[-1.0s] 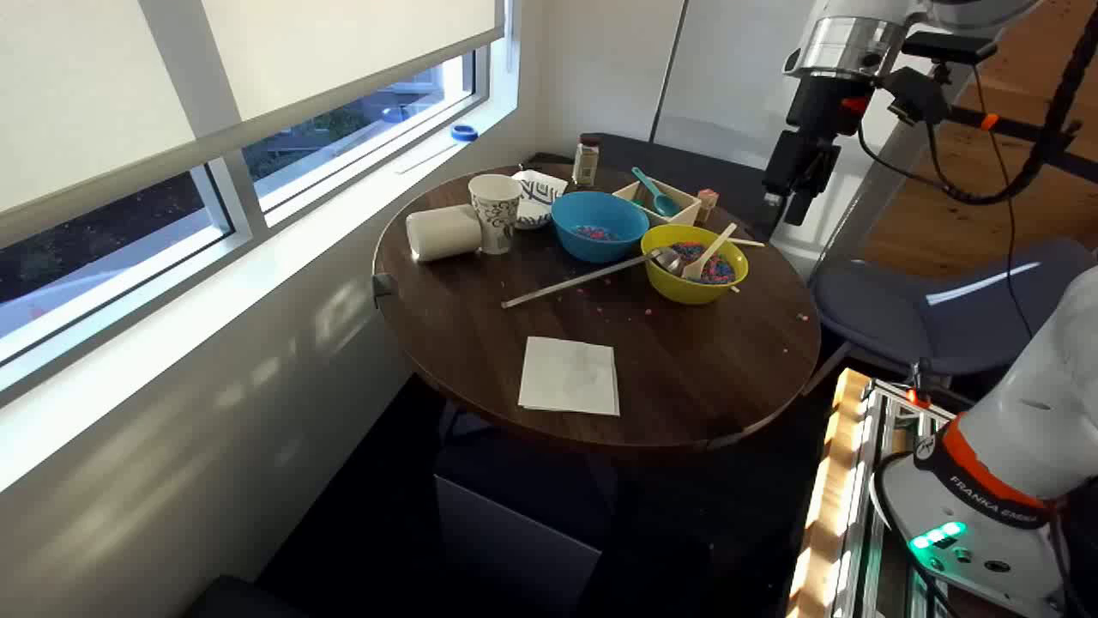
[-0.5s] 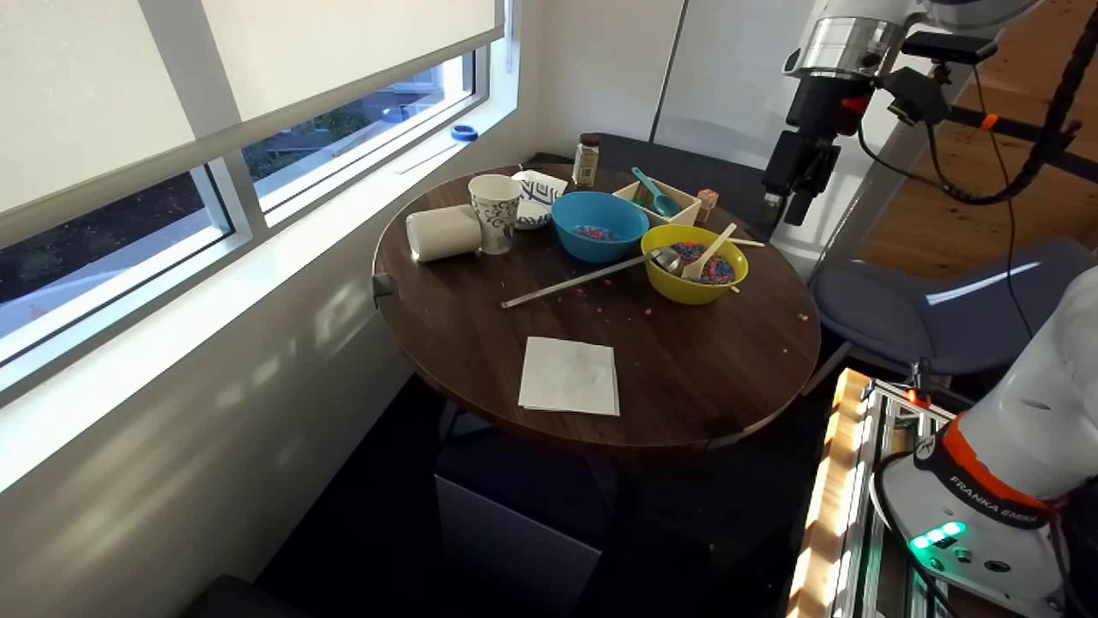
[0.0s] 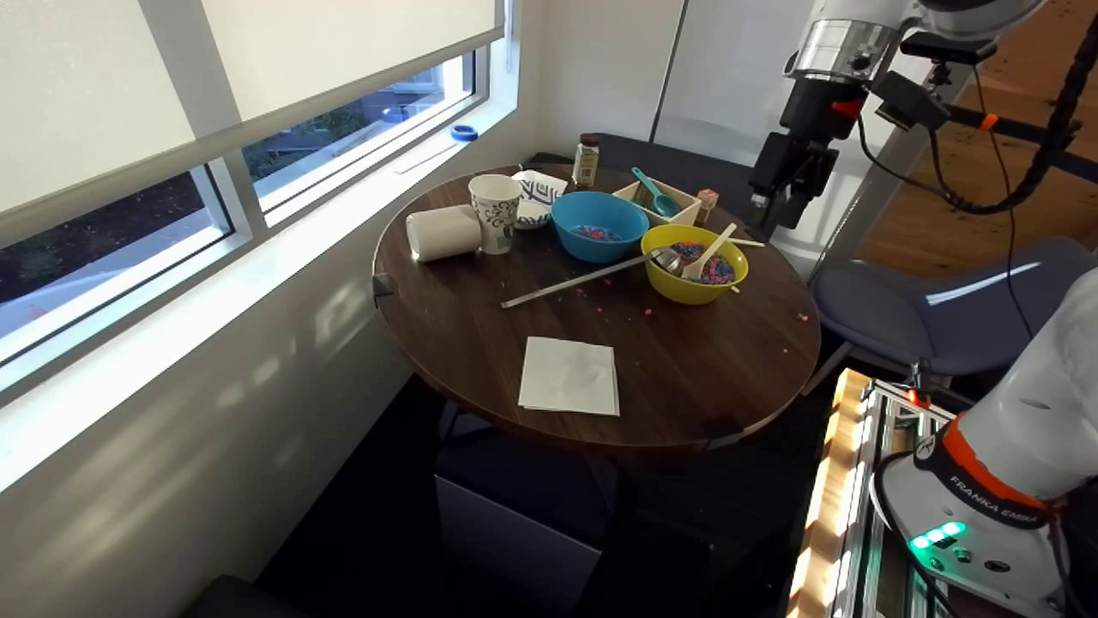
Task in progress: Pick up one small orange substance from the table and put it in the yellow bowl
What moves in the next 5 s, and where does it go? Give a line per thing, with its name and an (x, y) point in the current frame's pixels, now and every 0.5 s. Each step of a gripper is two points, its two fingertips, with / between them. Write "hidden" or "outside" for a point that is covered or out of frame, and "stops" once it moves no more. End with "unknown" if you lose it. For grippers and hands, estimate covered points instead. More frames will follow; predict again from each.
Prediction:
gripper: (785, 227)/(755, 229) (742, 273)/(693, 269) (715, 304)/(660, 293) (707, 324)/(651, 311) (701, 319)/(645, 308) (686, 312)/(633, 304) (666, 310)/(634, 307) (653, 308)/(632, 307) (643, 308)/(637, 308) (636, 302)/(630, 302) (653, 240)/(647, 239)

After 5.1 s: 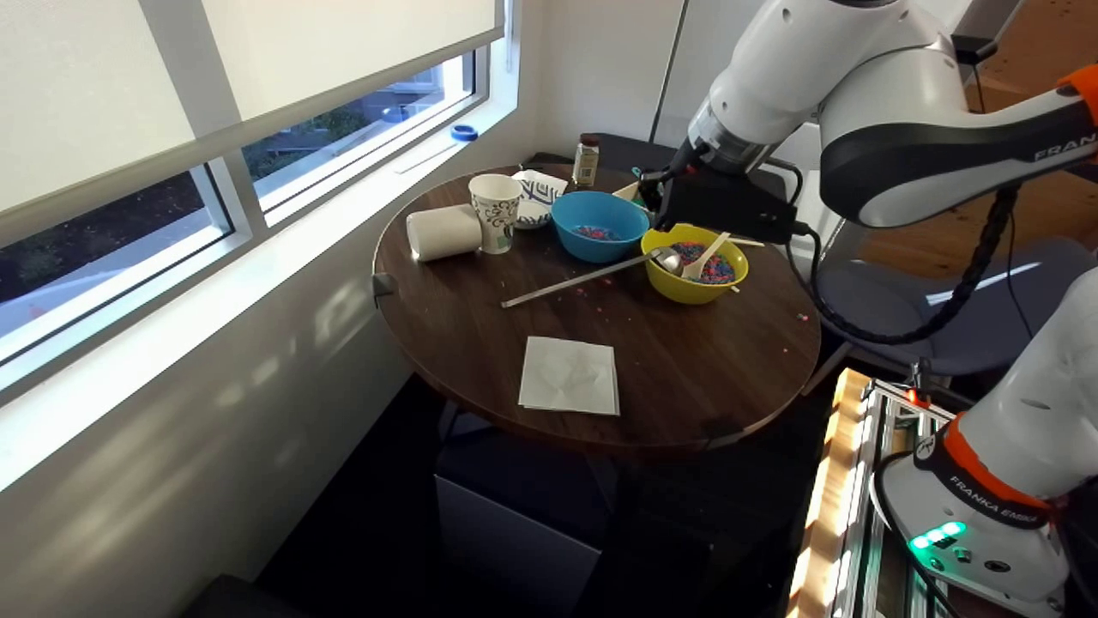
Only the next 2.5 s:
gripper: (664, 226)/(657, 225) (697, 213)/(691, 212) (719, 219)/(699, 216) (731, 235)/(677, 233) (743, 239)/(687, 251) (773, 197)/(737, 226)

